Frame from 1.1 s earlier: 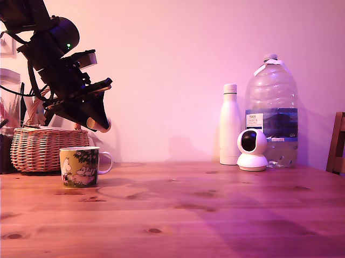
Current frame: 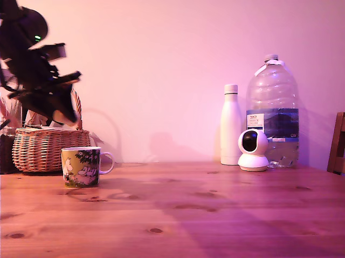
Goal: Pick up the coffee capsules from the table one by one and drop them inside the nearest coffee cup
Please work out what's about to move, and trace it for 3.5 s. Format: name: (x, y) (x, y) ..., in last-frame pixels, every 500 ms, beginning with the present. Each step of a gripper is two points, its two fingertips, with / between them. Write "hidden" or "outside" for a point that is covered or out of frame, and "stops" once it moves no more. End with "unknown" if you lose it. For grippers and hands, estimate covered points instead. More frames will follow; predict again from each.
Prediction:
beige coffee capsule: (66, 117) (66, 117) (70, 117) (72, 129) (73, 139) hidden hidden hidden
gripper: (65, 124)/(74, 122) (63, 123)/(73, 121) (68, 121)/(78, 120) (74, 135)/(84, 133) (71, 148)/(80, 147) (72, 145)/(88, 144) (72, 142)/(90, 140) (75, 99)/(75, 99)

